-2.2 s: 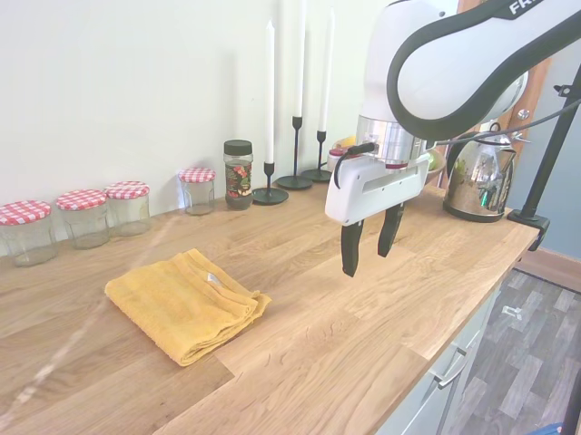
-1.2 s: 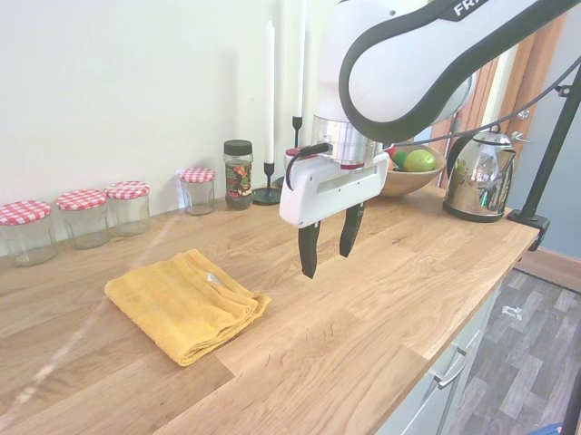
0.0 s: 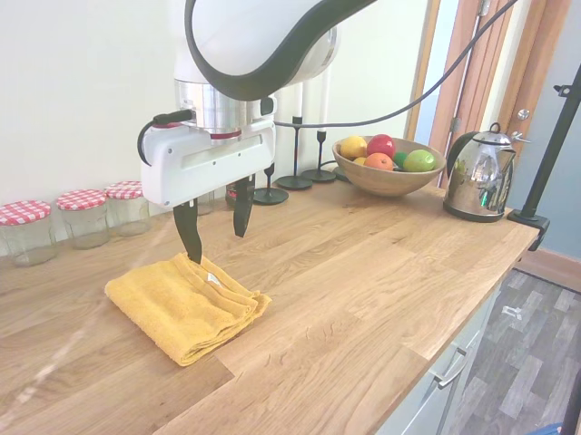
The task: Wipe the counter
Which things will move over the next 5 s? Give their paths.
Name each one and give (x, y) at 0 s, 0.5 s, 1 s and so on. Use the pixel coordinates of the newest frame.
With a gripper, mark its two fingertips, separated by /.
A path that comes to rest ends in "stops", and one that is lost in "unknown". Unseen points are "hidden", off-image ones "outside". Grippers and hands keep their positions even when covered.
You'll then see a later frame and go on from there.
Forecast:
yellow folded towel: (186, 304) (186, 304) (186, 304) (187, 304) (188, 302) (190, 299) (193, 296) (196, 294) (235, 276) (297, 250) (345, 233)
robot gripper: (197, 263)/(240, 237) (187, 277)/(229, 249) (179, 300)/(221, 268) (179, 308)/(220, 276) (182, 309)/(217, 280) (185, 305)/(209, 282) (190, 300)/(201, 285) (194, 297)/(202, 286) (232, 280)/(241, 269) (294, 253)/(303, 244) (343, 235)/(352, 226)

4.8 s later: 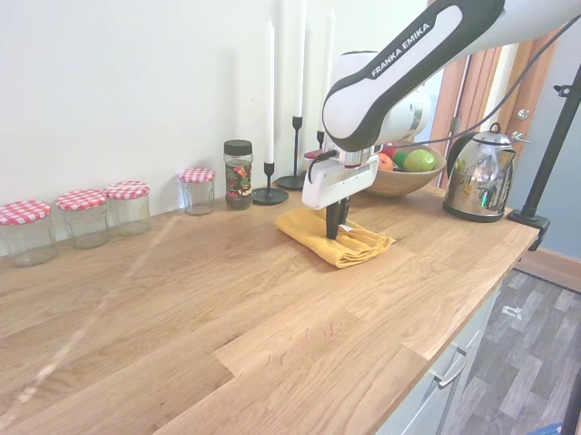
yellow folded towel: (334, 236) (363, 228) (357, 234) (330, 249) (268, 280) (212, 307) (200, 314) (200, 313) (202, 313) (202, 313) (195, 317)
robot gripper: (331, 238)/(340, 229) (360, 231)/(369, 222) (355, 236)/(364, 228) (327, 251)/(336, 241) (265, 283)/(275, 271) (210, 309)/(220, 296) (198, 314)/(208, 302) (198, 314)/(210, 300) (199, 314)/(218, 293) (197, 316)/(231, 288) (189, 321)/(231, 289)

